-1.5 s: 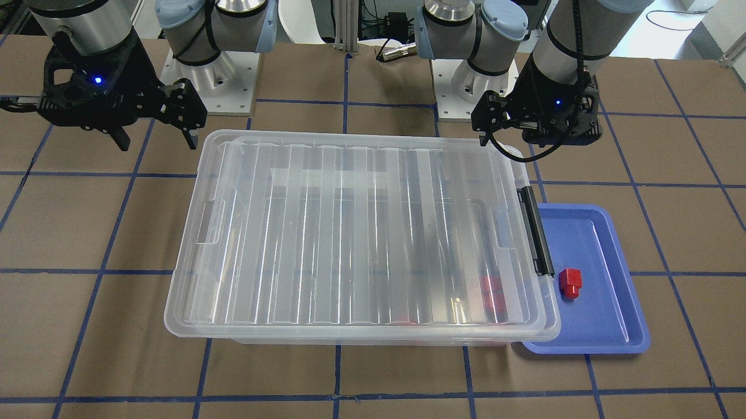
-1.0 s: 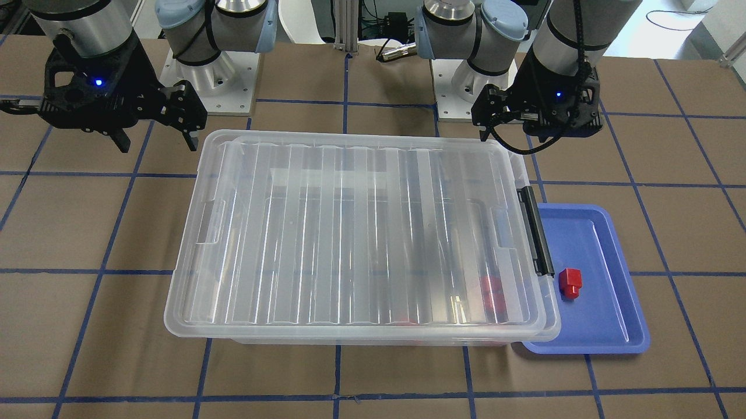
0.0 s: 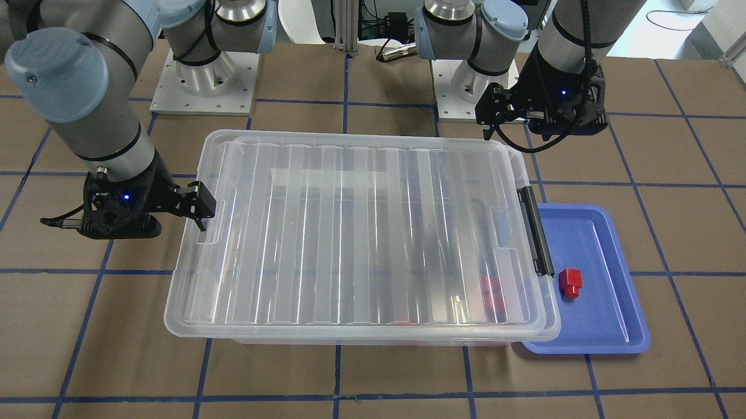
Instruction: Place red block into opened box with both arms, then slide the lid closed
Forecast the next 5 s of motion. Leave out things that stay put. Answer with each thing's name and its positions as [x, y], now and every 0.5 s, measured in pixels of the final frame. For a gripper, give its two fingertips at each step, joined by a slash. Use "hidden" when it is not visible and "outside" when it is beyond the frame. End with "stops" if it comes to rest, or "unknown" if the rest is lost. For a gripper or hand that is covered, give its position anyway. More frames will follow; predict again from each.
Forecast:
clear plastic lid: [357, 232] [357, 232] [357, 232] [348, 232] [319, 231] [291, 230] [266, 229] [241, 228] [228, 227] stops
robot's left gripper: [540, 137]/[487, 137] [540, 139]/[487, 138] [540, 139]/[487, 139] [547, 137]/[494, 137] [583, 143]/[531, 146] [641, 163]/[590, 164] [655, 205]/[605, 203] [643, 250]/[597, 246] [620, 264]/[579, 260] [605, 274]/[566, 270] [590, 277]/[553, 275]
robot's right gripper: [202, 225]/[147, 226] [206, 235]/[152, 238] [202, 235]/[149, 238] [190, 236]/[136, 240] [164, 236]/[108, 241] [130, 236]/[72, 240] [96, 232]/[36, 236] [75, 228]/[14, 233] [61, 225]/outside [55, 224]/outside [27, 186]/outside

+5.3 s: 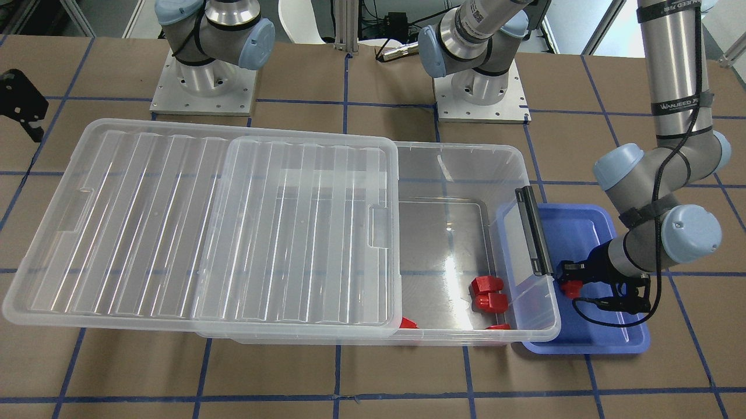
red block: [570, 282] [603, 269] [636, 256] [592, 250] [525, 246] [473, 246] [464, 258] [456, 269] stops
robot's left gripper: [581, 280]/[557, 278] [597, 286]/[582, 285] [642, 260]/[624, 259] [587, 233]/[568, 233] [501, 230]/[482, 230] [476, 242]/[459, 242] [466, 255]/[451, 255] [461, 266]/[446, 265] [464, 265]/[438, 265] [484, 263]/[441, 261] [515, 231]/[464, 229]
robot's right gripper: [36, 141]/outside [110, 138]/[44, 136] [189, 152]/[128, 147] [193, 152]/[131, 147] [191, 156]/[129, 151] [189, 158]/[127, 155] [183, 159]/[119, 154] [178, 159]/[115, 154] [92, 153]/[23, 151] outside outside

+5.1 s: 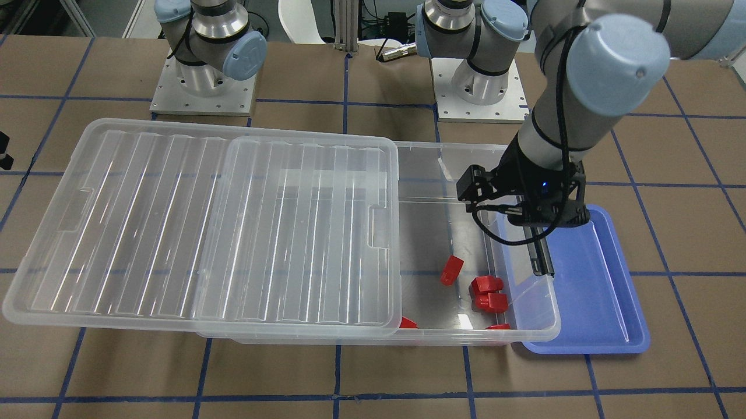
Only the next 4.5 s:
clear plastic lid: [223, 227] [223, 227] [254, 228] [289, 229] [322, 231] [339, 231] [349, 232] stops
robot's left gripper: [522, 211]/[469, 210] [534, 157]/[477, 156] [532, 142]/[477, 139] [532, 140]/[478, 137] [538, 141]/[484, 140] stops
robot's right gripper: [5, 162]/outside [39, 187]/outside [62, 198]/[13, 197] [108, 208]/[57, 207] [157, 215]/[106, 215] [184, 215]/[133, 215] [194, 218]/[142, 219] [175, 200]/[118, 201] [165, 140]/[100, 140] [196, 137]/[134, 140]

